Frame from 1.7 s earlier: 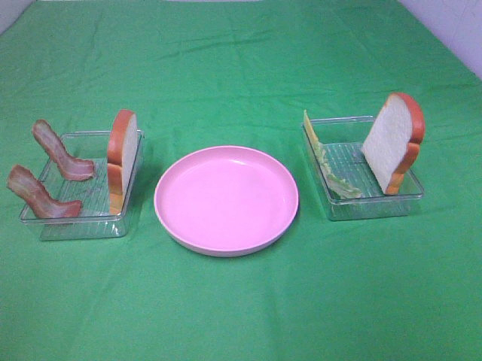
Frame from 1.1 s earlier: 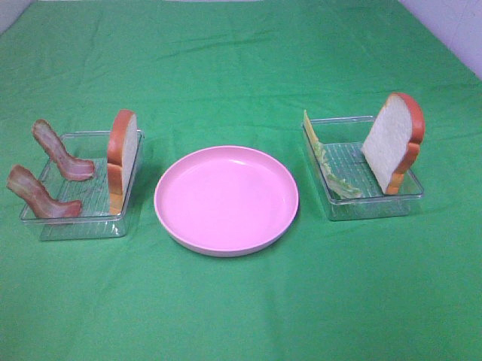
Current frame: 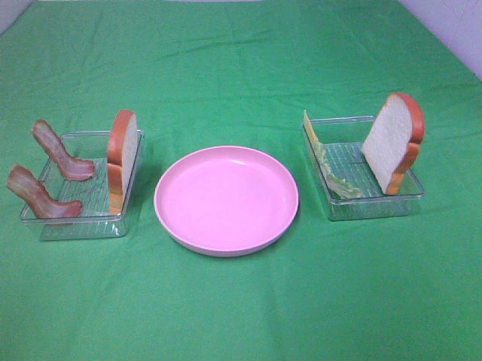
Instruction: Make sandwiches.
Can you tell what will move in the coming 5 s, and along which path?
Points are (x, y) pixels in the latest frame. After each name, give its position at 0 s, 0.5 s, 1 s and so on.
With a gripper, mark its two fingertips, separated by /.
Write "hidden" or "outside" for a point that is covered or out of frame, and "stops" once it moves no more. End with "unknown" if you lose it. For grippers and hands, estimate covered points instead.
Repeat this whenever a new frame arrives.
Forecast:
white bread slice: (122, 160) (122, 160) (122, 160) (122, 160) (122, 160) (122, 160) (122, 160) (120, 162) (109, 105) (159, 104) (209, 140)
left gripper: outside outside outside outside (30, 113)/(77, 116) (70, 131)/(135, 136) (93, 149)/(152, 155) (108, 147)/(131, 152) (87, 84)/(116, 91) (129, 88)/(157, 86) (175, 129)/(203, 121)

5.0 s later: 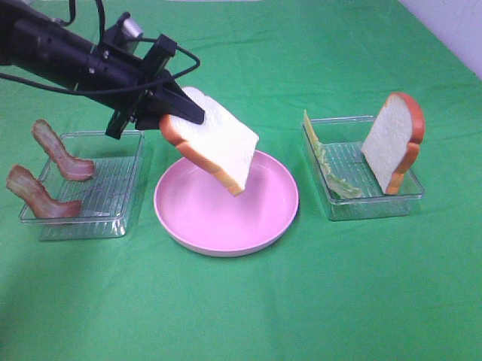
white bread slice: (209, 140) (222, 165) (232, 177) (235, 185) (224, 188) (222, 194) (221, 199) stops
left gripper: (175, 129)/(203, 121) (189, 157)/(215, 149) (202, 167)/(229, 157) (203, 169)/(235, 157) (179, 157)/(222, 144) (83, 100)/(124, 92) (0, 50)/(38, 47) outside outside outside outside

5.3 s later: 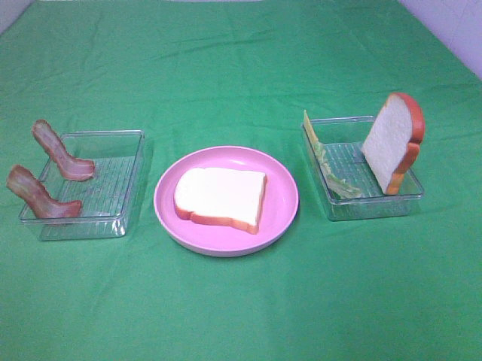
green lettuce leaf: (332, 171) (332, 171) (332, 171) (332, 171) (332, 171) (332, 171) (337, 165) (343, 157) (343, 99) (257, 93) (182, 148)
right gripper: outside outside (407, 108)/(456, 118) (355, 124)/(406, 124) (307, 141)/(353, 141) (303, 170)/(340, 170) (317, 156)/(340, 156) (333, 140)/(342, 140) (341, 78)/(347, 80) (259, 68)/(265, 70) (181, 123)/(187, 126)

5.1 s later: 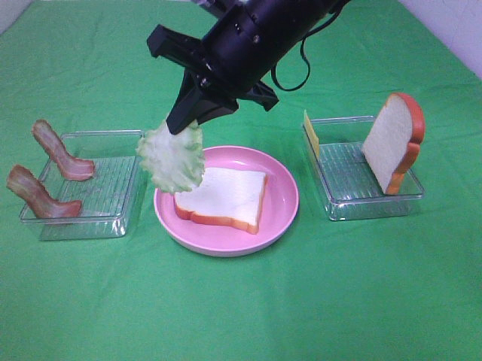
green lettuce leaf: (172, 156) (183, 186) (205, 183) (215, 185) (218, 190) stops
right gripper: (170, 131)/(176, 133) (181, 166)/(186, 168) (209, 166)/(221, 167) (210, 167)/(249, 164) (227, 152)/(278, 145) (289, 121)/(347, 104) outside outside outside outside outside

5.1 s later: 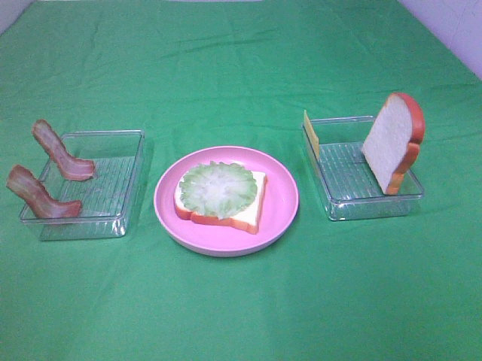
bacon strip: (41, 197) (41, 197) (41, 197) (41, 197) (41, 197) (41, 197) (44, 197) (89, 154) (177, 131) (246, 157) (239, 176)
left gripper: outside outside (0, 162)/(27, 162) (0, 181)/(21, 181) (0, 185)/(36, 183) (12, 192)/(34, 190) (26, 186)/(33, 187) (78, 137)/(85, 136) (169, 113)/(175, 109) (237, 143)/(242, 138) (220, 167)/(227, 162)

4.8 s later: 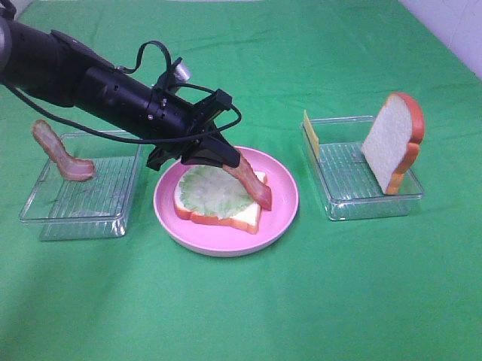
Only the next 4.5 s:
bacon strip: (247, 178) (226, 173) (220, 182) stops
left gripper: (233, 167)/(240, 162) (202, 167)/(208, 162) (180, 170)/(211, 159) (122, 138)/(162, 130) (59, 102)/(104, 99) (0, 71)/(51, 72) (6, 114)/(58, 113) (15, 143)/(60, 142) (28, 151)/(53, 150) (38, 150)/(46, 149)

